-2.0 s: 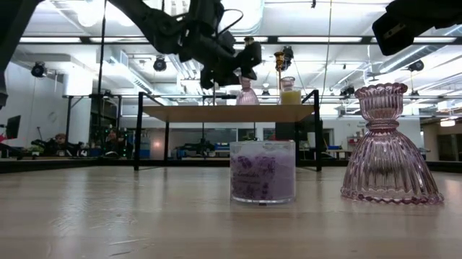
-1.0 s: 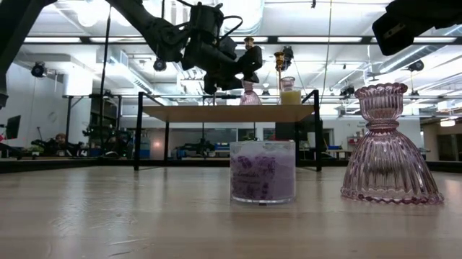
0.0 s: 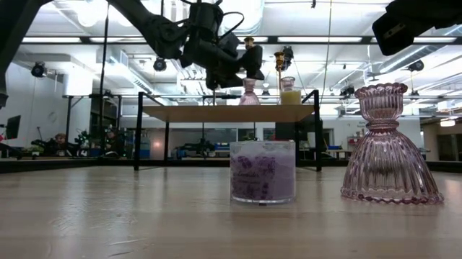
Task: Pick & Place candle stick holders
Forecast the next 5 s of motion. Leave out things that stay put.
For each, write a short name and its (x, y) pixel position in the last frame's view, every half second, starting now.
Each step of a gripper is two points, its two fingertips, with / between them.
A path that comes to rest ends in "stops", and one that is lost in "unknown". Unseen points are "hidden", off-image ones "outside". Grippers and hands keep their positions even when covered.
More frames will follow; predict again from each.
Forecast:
pink ribbed glass candlestick holder: (390, 145) (390, 145) (390, 145) (390, 145) (390, 145) (390, 145) (390, 145) (377, 125) (311, 78) (234, 62) (218, 79)
robot's left gripper: (246, 80)/(261, 75) (245, 65)/(259, 60) (284, 38)/(295, 27) (309, 58)/(323, 39) (345, 118)/(368, 100) (389, 133)/(430, 119) (387, 127)/(419, 115) (387, 114)/(404, 106) (311, 64)/(320, 57) (222, 53)/(230, 48) (213, 71)/(221, 69)

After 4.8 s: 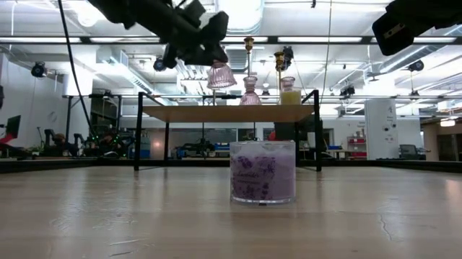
pink ribbed glass candlestick holder: (220, 72) (215, 90) (214, 94) (217, 94) (216, 94) (216, 94) (220, 92) stops
robot's left gripper: (218, 61)/(226, 57) (213, 85)/(220, 83) (214, 89)/(221, 88) (217, 87)/(224, 85) (215, 89)/(224, 87) (212, 83)/(226, 80) (212, 64)/(223, 61) (206, 46)/(206, 45) (229, 74)/(229, 74) (227, 92)/(228, 91) (221, 92)/(221, 92)

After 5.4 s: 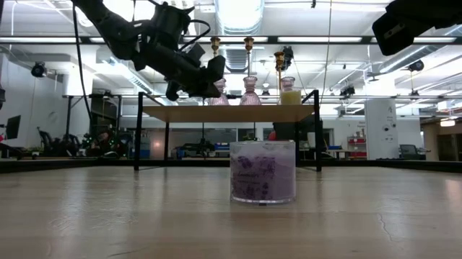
robot's left gripper: (219, 92)/(219, 92) (224, 67)/(224, 67) (179, 45)/(179, 45) (141, 66)/(141, 66) (132, 59)/(132, 58) (123, 44)/(122, 43) stops
robot's right gripper: (389, 12)/(389, 12) (389, 12)/(389, 12) (389, 11)/(389, 11) (389, 11)/(389, 12) (389, 9)/(389, 10) outside outside outside outside outside outside

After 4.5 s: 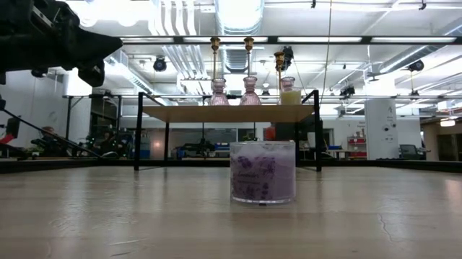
teal candle in glass jar: hidden hidden hidden hidden hidden hidden hidden (279, 65) (272, 74) (262, 90) (263, 96)
robot's right gripper: outside outside outside outside outside outside outside (342, 56)/(342, 56) (269, 57)/(269, 57) (265, 81)/(265, 81) (265, 89)/(265, 89)

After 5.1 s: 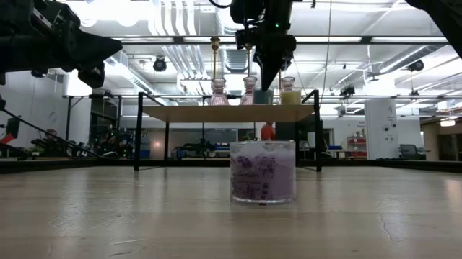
robot's right gripper: (265, 89)/(265, 89) (261, 88)/(261, 88) (258, 88)/(258, 88) (258, 88)/(257, 89) (258, 86)/(258, 86) (250, 71)/(248, 71) (256, 35)/(249, 38) (279, 38)/(265, 41) (299, 107)/(286, 106) (299, 131)/(285, 129) (296, 144)/(285, 141)

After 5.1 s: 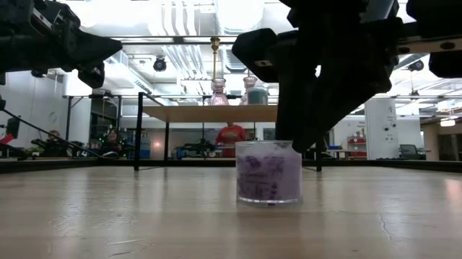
purple candle in glass jar: (269, 173) (247, 142) (226, 111) (216, 91) (222, 88) (227, 91) (226, 94) stops
robot's right gripper: (295, 144)/(285, 141) (294, 154)/(290, 153) (286, 136)/(286, 136) (211, 66)/(211, 66) (208, 59)/(208, 59) (226, 85)/(226, 85) (223, 83)/(223, 83) (223, 89)/(223, 89) (221, 83)/(222, 84) (219, 52)/(219, 52) outside

